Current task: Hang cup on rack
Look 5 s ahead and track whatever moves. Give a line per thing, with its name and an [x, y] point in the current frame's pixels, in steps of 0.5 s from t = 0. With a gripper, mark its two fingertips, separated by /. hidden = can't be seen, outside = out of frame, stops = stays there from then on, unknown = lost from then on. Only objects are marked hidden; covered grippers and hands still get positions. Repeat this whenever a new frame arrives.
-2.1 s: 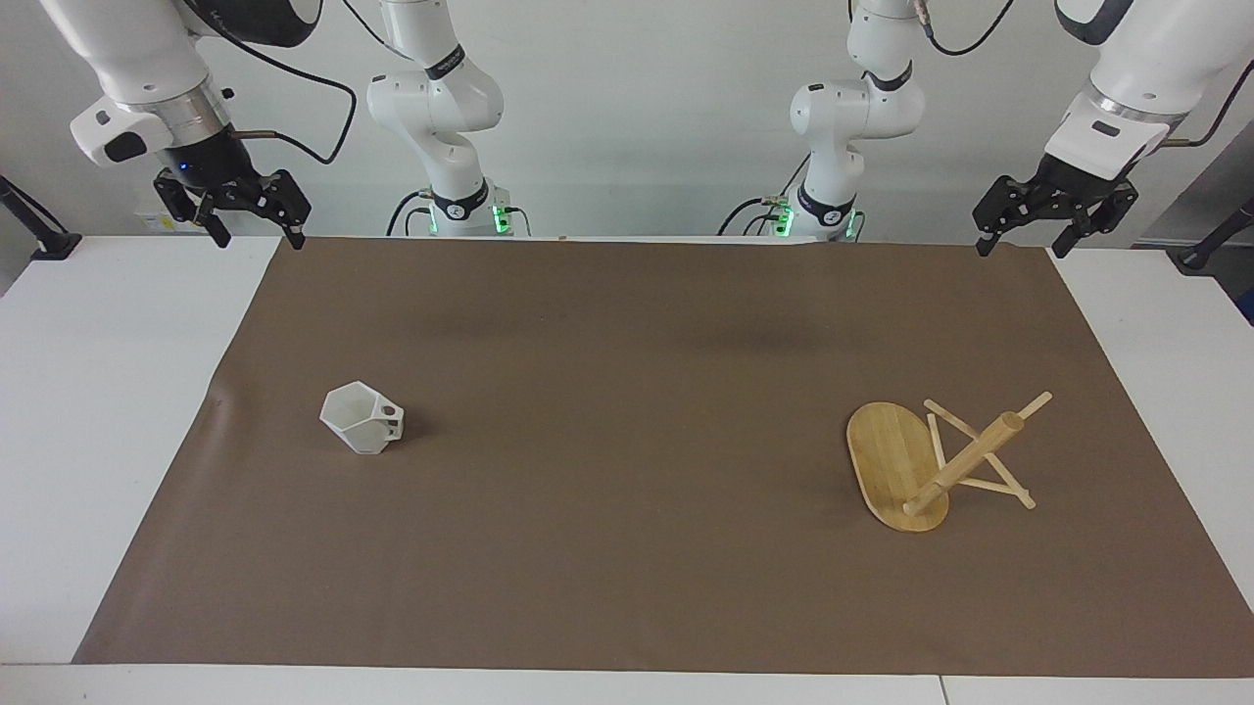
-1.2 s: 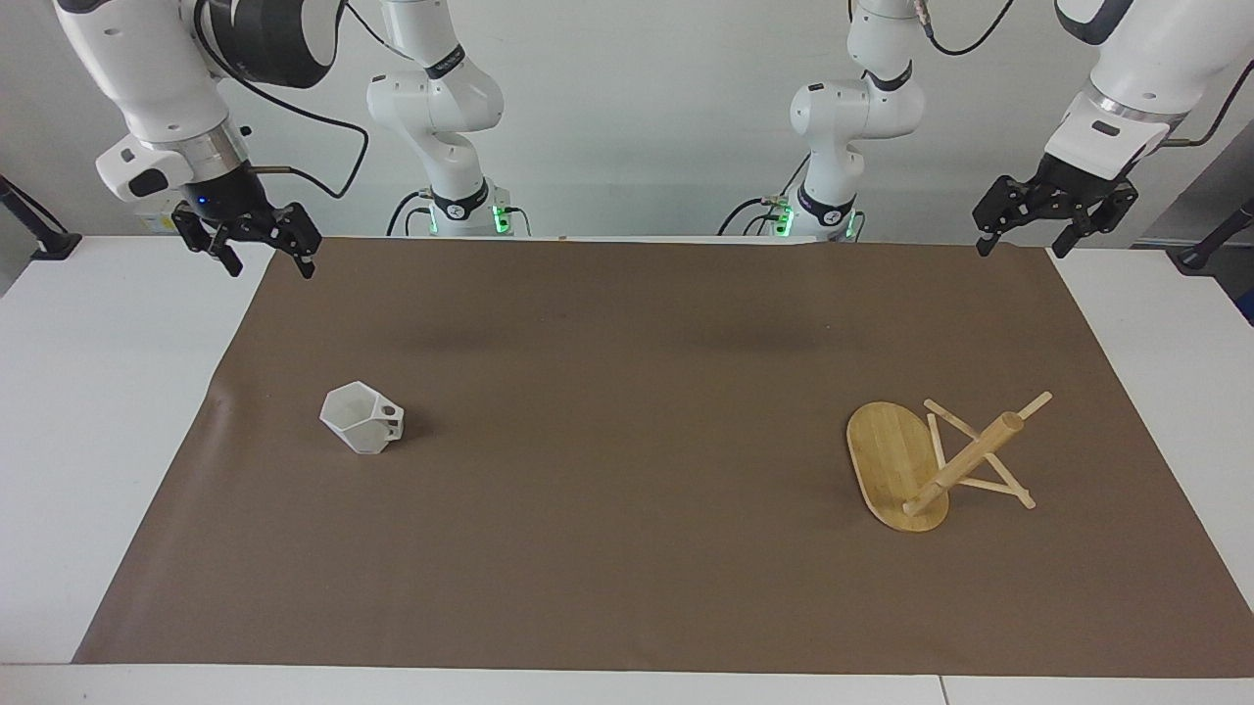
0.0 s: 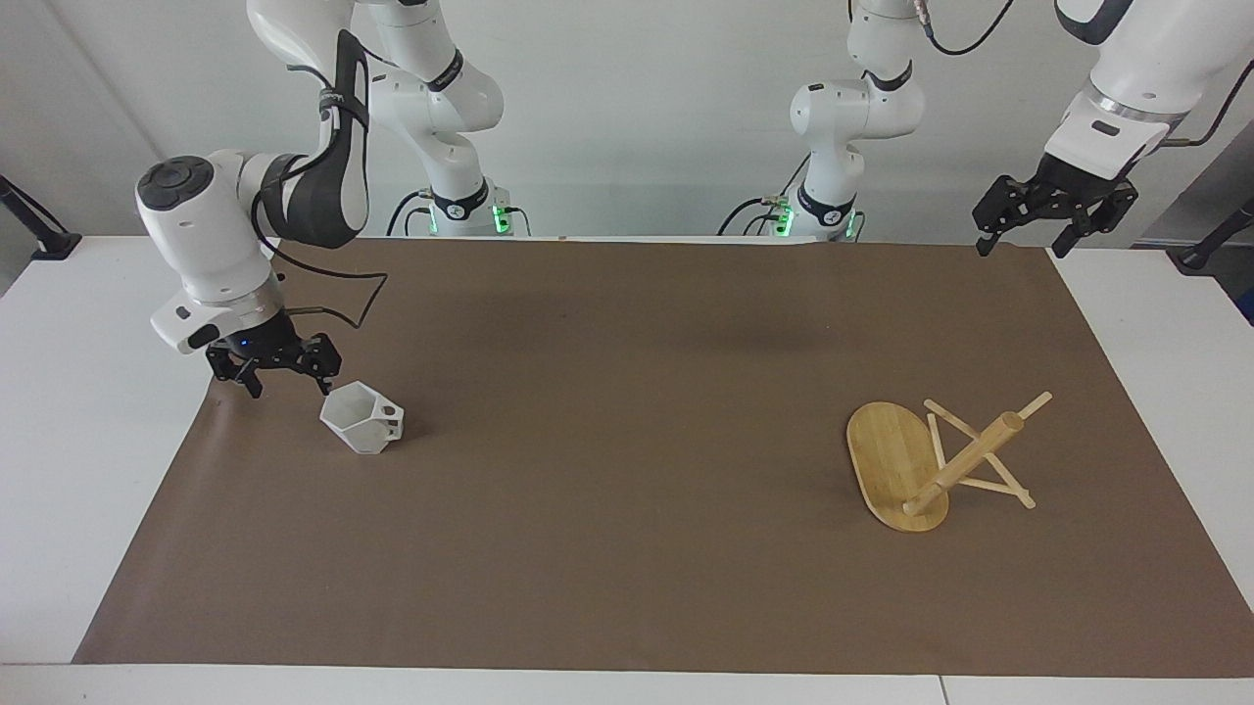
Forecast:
white hexagonal cup: [363, 417] [363, 417] [363, 417] [363, 417] [362, 417] [360, 416] [361, 416] [352, 399] [380, 369] [485, 329] [584, 297]
robot's left gripper: [987, 249]/[1058, 249] [987, 249]/[1058, 250] [983, 249]/[1055, 250] [981, 248]/[1053, 249] [981, 248]/[1053, 249] [982, 247]/[1053, 248] [979, 247]/[1051, 249] [979, 247]/[1051, 249] [975, 250]/[1046, 252] [972, 252]/[1039, 253] [957, 267]/[1013, 258]
robot's right gripper: [262, 395]/[326, 393] [269, 411]/[333, 404] [286, 419]/[346, 412] [292, 419]/[351, 413] [310, 421]/[340, 419] [326, 420]/[328, 420] [331, 419]/[334, 419] [315, 402]/[317, 402] [347, 372]/[349, 372] [448, 340]/[450, 339] [549, 309]/[551, 308]

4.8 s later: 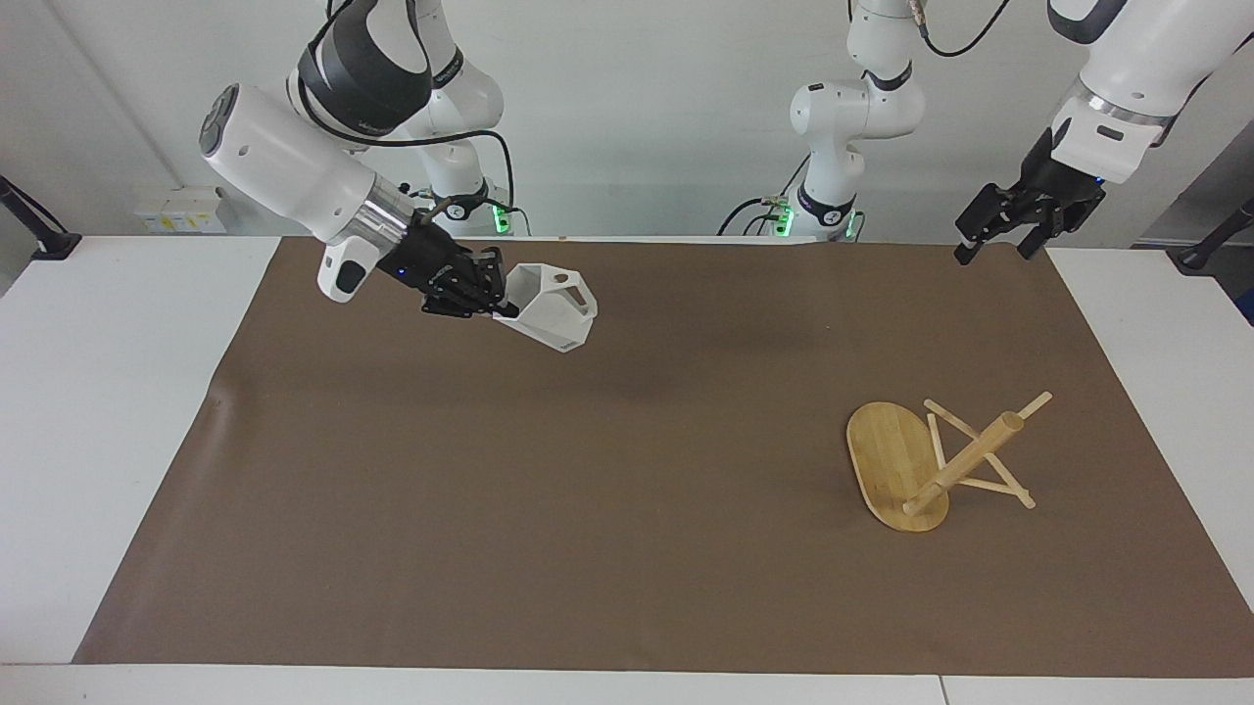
white hexagonal cup: [547, 307] [636, 283] [710, 267] [742, 266] stops
robot's left gripper: [965, 258]/[1025, 252] [937, 270]/[994, 264] [843, 267]/[910, 281] [833, 251]/[894, 287] [818, 242]/[865, 289] [789, 241]/[830, 293] [779, 245]/[811, 296] [771, 259]/[798, 309] [764, 273]/[792, 323] [751, 273]/[778, 323] [744, 278]/[764, 318]
robot's right gripper: [514, 319]/[517, 318] [601, 293]/[603, 292] [687, 280]/[689, 278] [706, 280]/[709, 278] stops

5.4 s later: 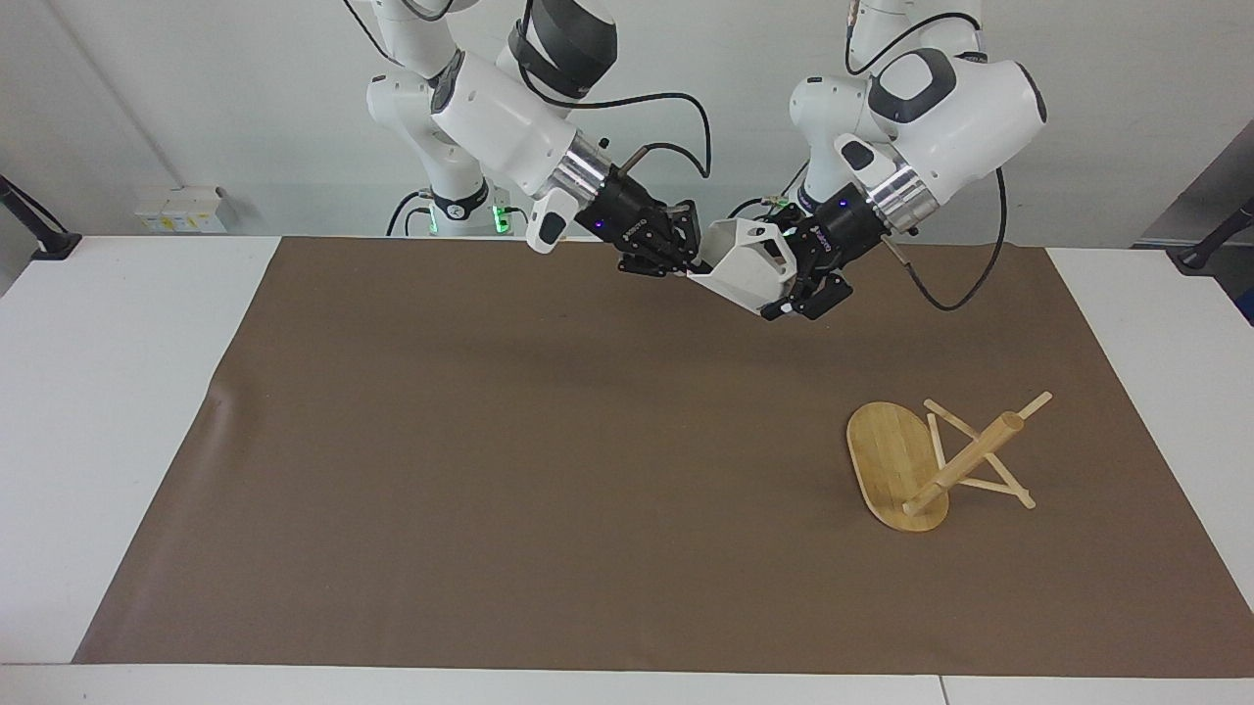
white hexagonal cup: [743, 266] [732, 260] [728, 257] [728, 255] [730, 256] [755, 289] [792, 352] [842, 402] [872, 420] [883, 423] [895, 426]
robot's left gripper: [744, 278]/[764, 318] [732, 273]/[752, 312] [729, 268]/[749, 307] [729, 267]/[749, 306] [730, 267]/[751, 307] [751, 291]/[778, 329] [789, 347]/[827, 378] [816, 398]/[860, 423] [854, 406]/[901, 428] [854, 408]/[900, 427] [867, 410]/[912, 427]
robot's right gripper: [709, 279]/[711, 278] [709, 277]/[727, 266] [692, 282]/[733, 259] [675, 283]/[723, 256] [590, 275]/[633, 253] [457, 289]/[506, 283] [372, 294]/[433, 301] [294, 294]/[360, 300] [232, 276]/[303, 284] [210, 273]/[281, 283] [226, 281]/[293, 288]

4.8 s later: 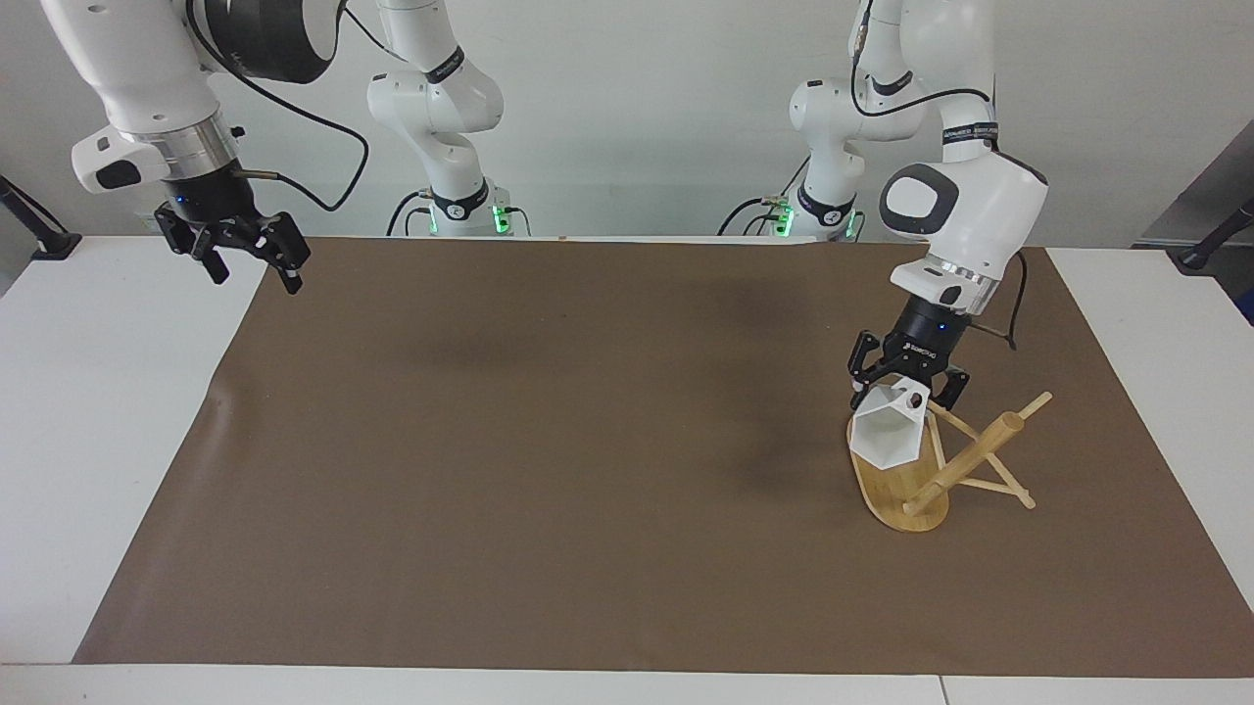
white hexagonal cup: [888, 425] [907, 427] [911, 427] [907, 427] [904, 428] [907, 431] [913, 433] [935, 436] [935, 437] [935, 454] [931, 447]
robot's left gripper: [858, 409]/[904, 427] [871, 412]/[916, 427] [870, 413]/[911, 425] [867, 412]/[907, 424] [862, 413]/[903, 425] [864, 416]/[904, 427] [867, 418]/[905, 427] [889, 422]/[926, 428] [887, 422]/[923, 428] [882, 415]/[933, 424] [899, 395]/[954, 409]

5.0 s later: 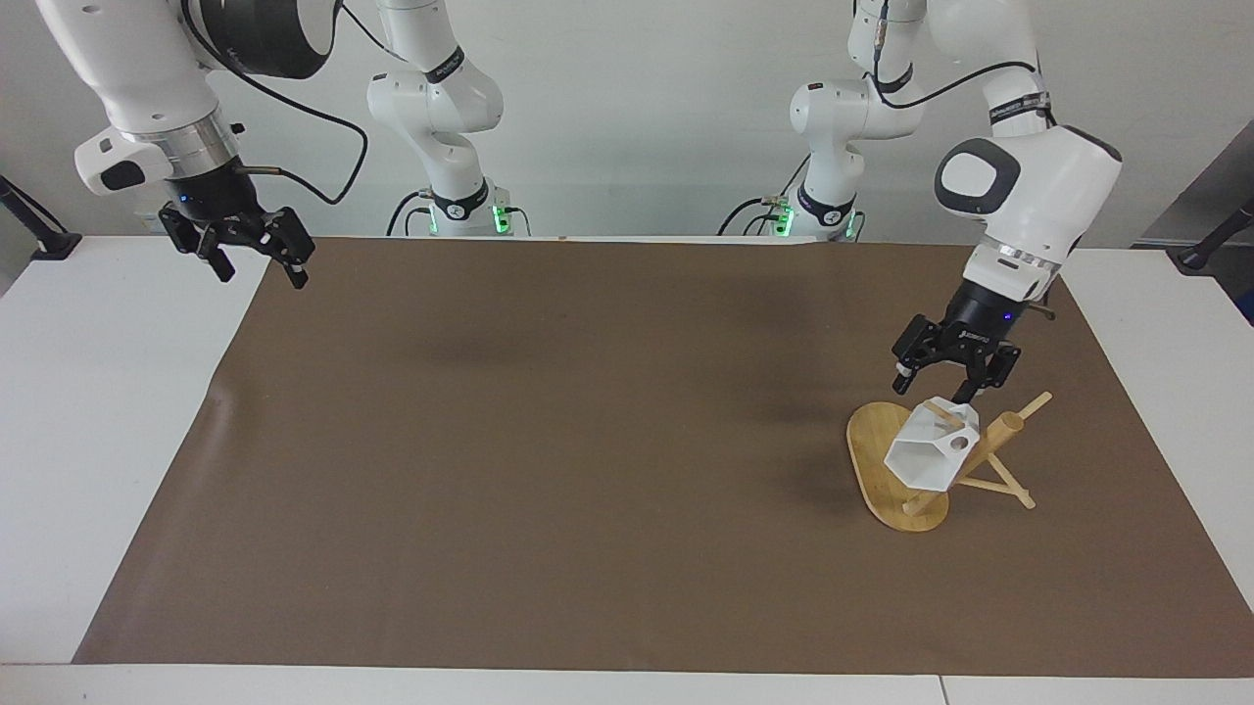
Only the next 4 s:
robot's left gripper: [901, 393]/[956, 407] [1010, 294]/[1082, 304] [1025, 228]/[1104, 235] [1000, 207]/[1076, 216] [1009, 203]/[1083, 213] [1000, 225]/[1076, 236] stops

